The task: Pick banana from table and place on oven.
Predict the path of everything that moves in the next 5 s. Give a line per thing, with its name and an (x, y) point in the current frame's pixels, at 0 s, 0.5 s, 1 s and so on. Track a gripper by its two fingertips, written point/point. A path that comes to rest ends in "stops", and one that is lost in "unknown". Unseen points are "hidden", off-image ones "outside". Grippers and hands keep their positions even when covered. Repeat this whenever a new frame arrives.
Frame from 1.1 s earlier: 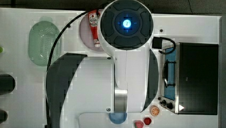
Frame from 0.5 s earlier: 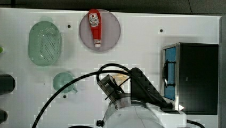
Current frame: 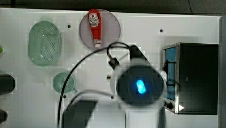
yellow peeled banana: (117, 78) (117, 78) (117, 78) hidden hidden hidden hidden hidden (188, 59) hidden hidden
gripper: (132, 87)/(117, 68) (126, 89)/(116, 75) (124, 80)/(115, 67) (121, 84)/(113, 73) (116, 83)/(110, 76) (115, 79)/(112, 76) (116, 73)/(112, 69) (125, 77)/(120, 70) (171, 75)/(166, 67) (202, 81)/(196, 75) (211, 88)/(202, 80)

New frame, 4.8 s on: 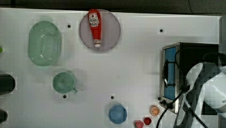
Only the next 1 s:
gripper: (205, 86)/(200, 80) (213, 87)/(199, 76) (220, 81)/(200, 69)

